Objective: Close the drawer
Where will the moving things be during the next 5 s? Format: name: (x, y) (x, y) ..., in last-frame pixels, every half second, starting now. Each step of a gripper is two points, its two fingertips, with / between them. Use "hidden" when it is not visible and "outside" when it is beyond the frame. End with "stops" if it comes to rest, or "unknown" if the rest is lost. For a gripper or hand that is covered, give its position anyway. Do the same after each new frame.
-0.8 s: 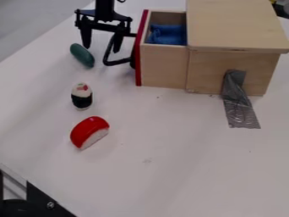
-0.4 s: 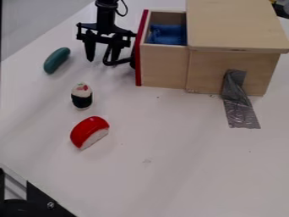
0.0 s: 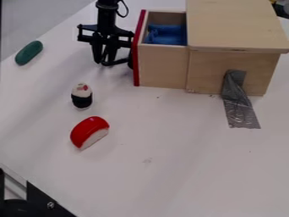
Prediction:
red-fronted wooden drawer: (171, 50) (171, 50) (172, 51) (172, 53) (173, 55) (175, 53) (187, 51) (195, 51) (200, 51) (201, 51) (213, 52)
black robot gripper: (98, 63)/(110, 65) (98, 63)/(110, 65) (97, 65)/(109, 67) (96, 68)/(108, 69) (95, 70)/(107, 72) (97, 68)/(109, 70) (112, 64)/(124, 66) (120, 65)/(132, 67) (125, 67)/(136, 68) (125, 67)/(136, 68) (136, 67)/(148, 69)

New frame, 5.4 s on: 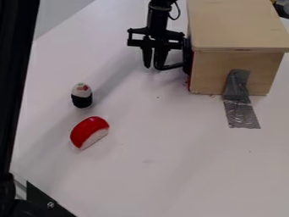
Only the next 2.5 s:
black robot gripper: (148, 68)/(159, 69) (142, 69)/(159, 71) (138, 67)/(162, 70) (138, 59)/(166, 62) (141, 46)/(173, 49) (143, 36)/(177, 38)

